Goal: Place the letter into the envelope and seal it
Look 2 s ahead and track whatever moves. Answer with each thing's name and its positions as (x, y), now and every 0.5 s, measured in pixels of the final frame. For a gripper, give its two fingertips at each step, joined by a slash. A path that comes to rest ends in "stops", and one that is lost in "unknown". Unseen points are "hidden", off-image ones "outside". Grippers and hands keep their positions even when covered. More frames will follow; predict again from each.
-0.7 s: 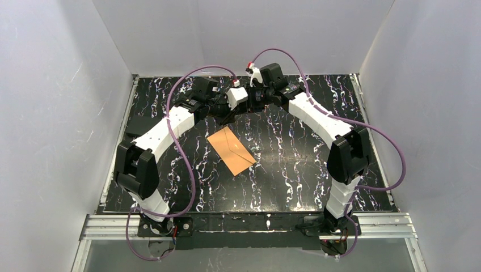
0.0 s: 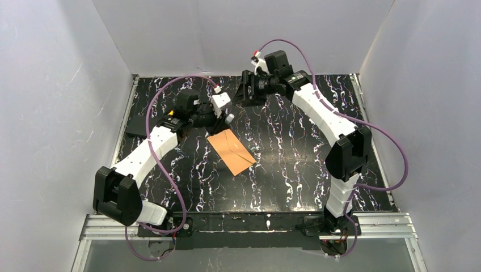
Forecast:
green and white glue stick: (226, 119) (210, 133) (199, 147) stops
robot's left gripper: (228, 123)/(230, 126) (212, 135)/(215, 136) (199, 149)/(203, 149) (193, 151)/(200, 150) (186, 145)/(206, 143)
robot's right gripper: (232, 102)/(241, 105) (248, 100)/(257, 106) (249, 104)/(256, 109) (250, 104)/(258, 109) (252, 107)/(260, 112)

